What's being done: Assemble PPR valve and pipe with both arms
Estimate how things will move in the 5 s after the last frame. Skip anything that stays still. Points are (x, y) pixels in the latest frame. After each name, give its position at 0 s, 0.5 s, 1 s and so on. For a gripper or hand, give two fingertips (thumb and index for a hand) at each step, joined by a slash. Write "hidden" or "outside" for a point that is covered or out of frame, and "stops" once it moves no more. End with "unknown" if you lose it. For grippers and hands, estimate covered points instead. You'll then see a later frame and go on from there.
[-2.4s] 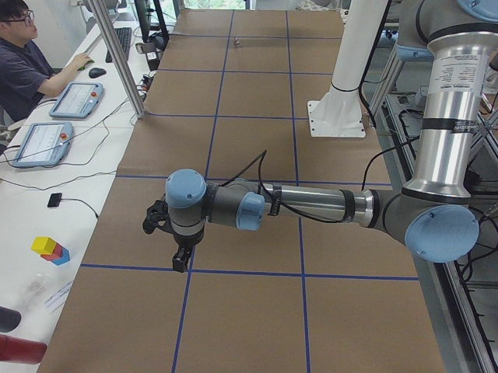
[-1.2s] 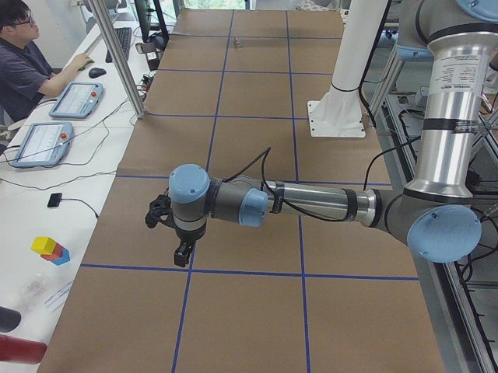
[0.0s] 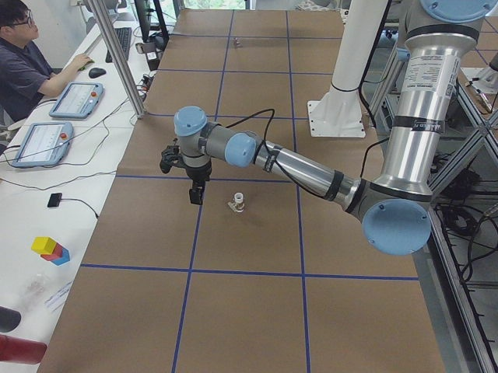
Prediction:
white PPR valve: (237, 203) (237, 203) (237, 203) (237, 203) (237, 203) (237, 203) (237, 203) (237, 203) (237, 203) (235, 194) (234, 170)
robot's left gripper: (200, 204)/(207, 182) (215, 197)/(217, 177) (226, 198)/(225, 178) (230, 204)/(228, 185) (236, 204)/(234, 186) (238, 208)/(236, 190) (241, 210)/(239, 193) (241, 211)/(240, 195) (241, 208)/(240, 198) (239, 201)/(239, 193) (231, 169)/(230, 161)

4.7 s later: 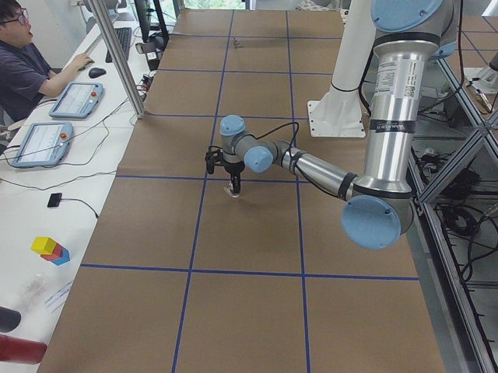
white PPR valve: (233, 189) (234, 158) (235, 126) (235, 105) stops
human hand on the left: (86, 55)/(93, 60) (85, 55)/(92, 59) (85, 55)/(92, 59) (83, 55)/(90, 60) (76, 58)/(83, 64) (70, 60)/(76, 68) (68, 63)/(74, 70) stops
robot's left gripper: (236, 192)/(235, 184) (235, 152)/(234, 145) (242, 116)/(241, 111) (235, 108)/(234, 103) (233, 109)/(232, 104) (234, 111)/(233, 106) (235, 111)/(234, 106) (236, 111)/(235, 106) (238, 111)/(236, 106) (238, 112)/(237, 106) (238, 111)/(236, 102)

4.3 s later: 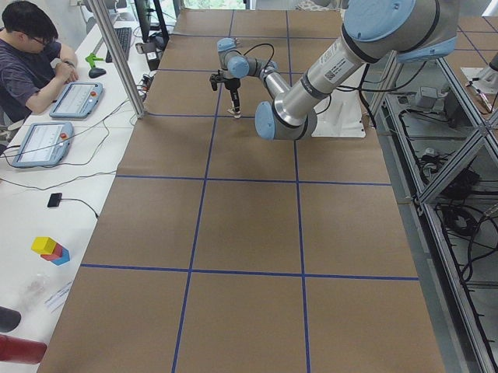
robot's left gripper: (238, 112)/(237, 107) (238, 113)/(236, 103) (234, 105)/(232, 95) (220, 106)/(220, 94) (205, 128)/(210, 114) (204, 140)/(210, 126) stops
robot's right gripper: (246, 4)/outside (245, 4)/outside (242, 3)/outside (238, 6)/outside (235, 20)/(235, 14) (235, 32)/(233, 26) (236, 40)/(233, 34) (238, 43)/(235, 37) (239, 44)/(236, 37) stops

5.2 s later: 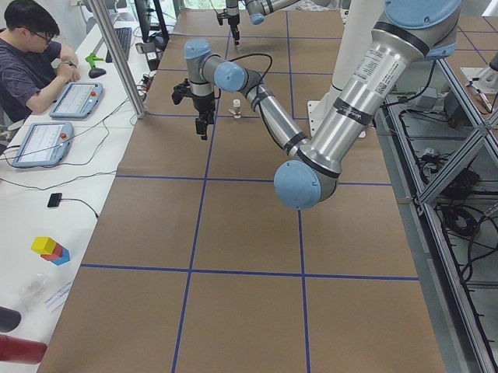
small metal pipe fitting: (237, 41) (237, 41) (237, 41) (237, 41) (237, 41) (232, 40) (224, 39) (217, 38) (218, 51) (221, 68) (224, 84)
robot's left gripper: (205, 140)/(211, 126) (205, 140)/(211, 126) (205, 140)/(211, 125) (205, 140)/(211, 125) (205, 139)/(211, 125) (205, 138)/(211, 124) (206, 140)/(212, 125) (205, 145)/(213, 131) (201, 169)/(211, 153) (201, 176)/(212, 160) (200, 184)/(211, 168)
robot's right gripper: (238, 46)/(236, 41) (238, 46)/(236, 42) (238, 46)/(236, 43) (238, 46)/(236, 42) (238, 45)/(237, 43) (234, 39)/(233, 37) (220, 30)/(220, 27) (215, 34)/(216, 32) (220, 51)/(222, 49) (225, 66)/(227, 64) (225, 84)/(227, 81)

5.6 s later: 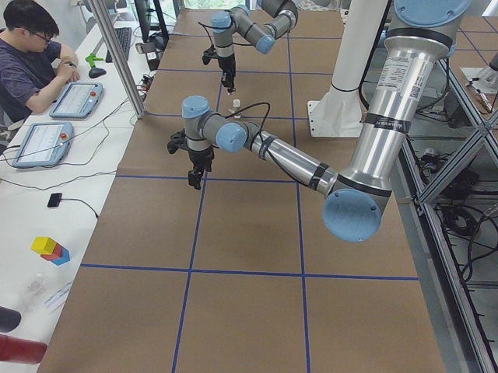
small metal pipe fitting: (230, 92) (234, 95) (235, 96) stops
robot's right gripper: (231, 92)/(232, 89) (235, 96)/(236, 92) (236, 97)/(237, 93) (236, 98)/(238, 94) (237, 98)/(238, 94) (237, 99)/(238, 95) stops

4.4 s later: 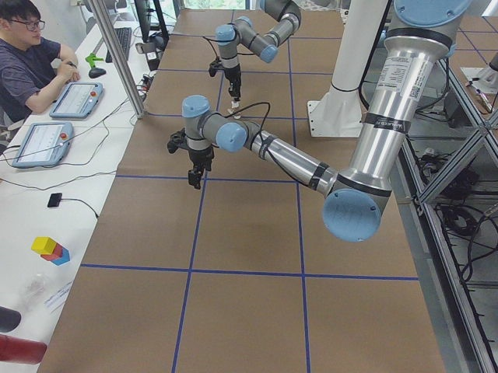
robot's left gripper: (198, 188)/(208, 172) (198, 188)/(208, 172) (198, 189)/(208, 172) (198, 189)/(208, 172) (198, 188)/(208, 172) (195, 185)/(206, 169) (189, 208)/(203, 188) (192, 240)/(204, 215) (199, 254)/(211, 228) (203, 262)/(214, 236) (201, 270)/(212, 243)
robot's right gripper: (238, 101)/(239, 98) (239, 102)/(240, 98) (239, 102)/(240, 98) (239, 102)/(241, 97) (237, 101)/(241, 90) (233, 71)/(238, 63) (228, 36)/(230, 27) (231, 11)/(230, 4) (238, 4)/outside (244, 8)/(244, 1) (243, 5)/outside

